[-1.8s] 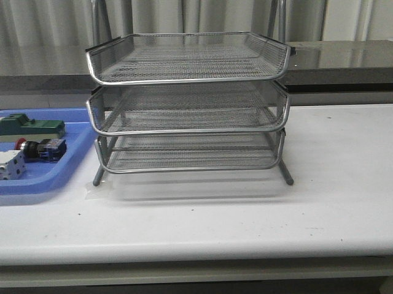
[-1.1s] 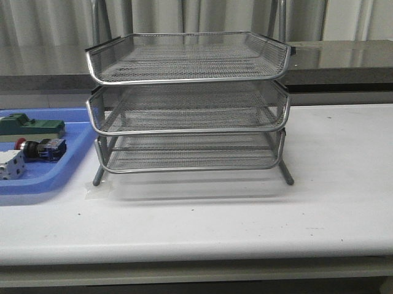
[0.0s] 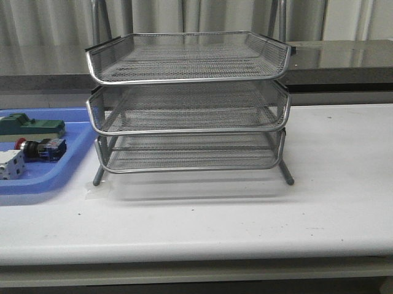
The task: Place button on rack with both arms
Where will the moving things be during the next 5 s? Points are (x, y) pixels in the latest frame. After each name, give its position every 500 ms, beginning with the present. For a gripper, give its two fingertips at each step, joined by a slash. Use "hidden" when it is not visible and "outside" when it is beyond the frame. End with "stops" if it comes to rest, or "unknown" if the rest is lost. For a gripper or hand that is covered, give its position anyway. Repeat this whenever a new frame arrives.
middle silver mesh tray: (189, 108) (189, 108) (189, 108) (189, 108) (189, 108) (188, 108) (187, 110) (187, 122) (188, 133) (188, 136) (188, 136)
robot's right gripper: outside (373, 61)/outside (316, 101)/(332, 120) (303, 111)/(317, 130) (290, 98)/(303, 117) (266, 106)/(277, 124) (262, 117)/(267, 125) (267, 136)/(272, 144) (291, 161)/(298, 171) (287, 156)/(315, 192) (339, 172)/(378, 201)

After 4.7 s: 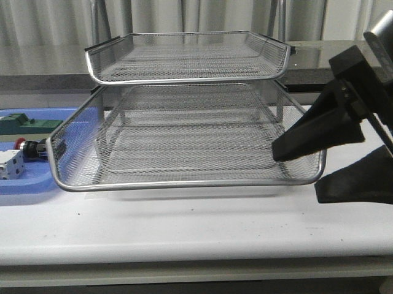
robot's right gripper: (292, 145)/(321, 182) (392, 143)/outside outside stops

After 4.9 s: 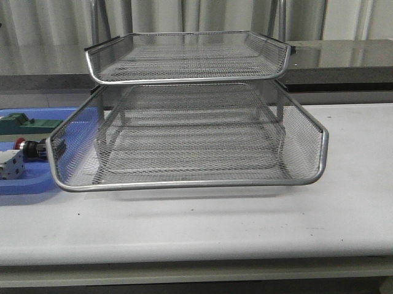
red-capped push button: (41, 149) (41, 149) (41, 149) (41, 149) (41, 149) (40, 149) (39, 149) (39, 149) (33, 119) (21, 57) hidden
robot's left gripper: outside outside outside/(3, 48) (10, 91)/(24, 105) (18, 115)/(26, 130) (24, 131)/(30, 148) (28, 129)/(32, 146) (29, 133)/(32, 141) (23, 110)/(26, 117) (2, 46)/(5, 51) outside

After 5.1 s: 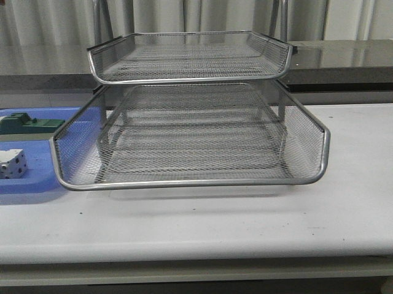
red-capped push button: hidden hidden hidden (179, 117) (180, 119) (179, 131) stops
robot's left gripper: outside outside (147, 28)/(149, 31) (160, 89)/(163, 94) (161, 93)/(164, 99) (162, 88)/(167, 94) (147, 18)/(157, 19) outside outside stops

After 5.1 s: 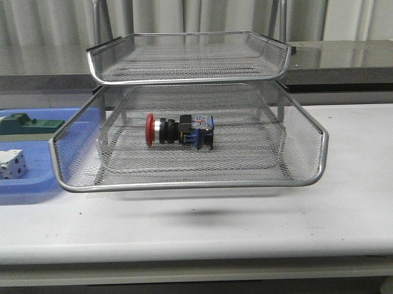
middle silver mesh tray: (188, 136) (188, 136) (188, 136) (188, 136) (188, 136) (188, 136) (188, 136) (188, 136) (189, 134) (189, 127) (189, 118)
red-capped push button: (179, 131) (179, 131) (179, 131) (179, 131) (179, 131) (179, 131) (179, 131) (179, 131) (180, 129) (181, 121) (182, 111)
robot's right gripper: outside outside outside outside outside outside (277, 201)/(277, 201) (241, 224)/(241, 224) (235, 202)/(235, 202) (234, 172)/(234, 172) (234, 144)/(234, 144)

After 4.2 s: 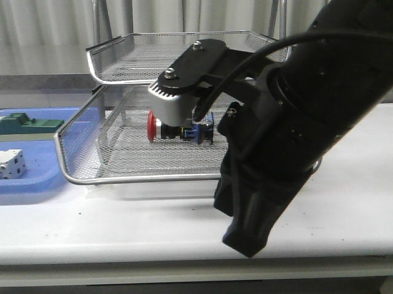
middle silver mesh tray: (189, 132) (189, 123) (189, 114) (189, 108) stops
red-capped push button: (181, 127) (181, 117) (182, 107) (182, 100) stops
robot's right gripper: (231, 196)/(231, 196) (239, 156)/(239, 156) (233, 138)/(233, 138) (240, 126)/(240, 126) (308, 46)/(308, 46) outside outside stops

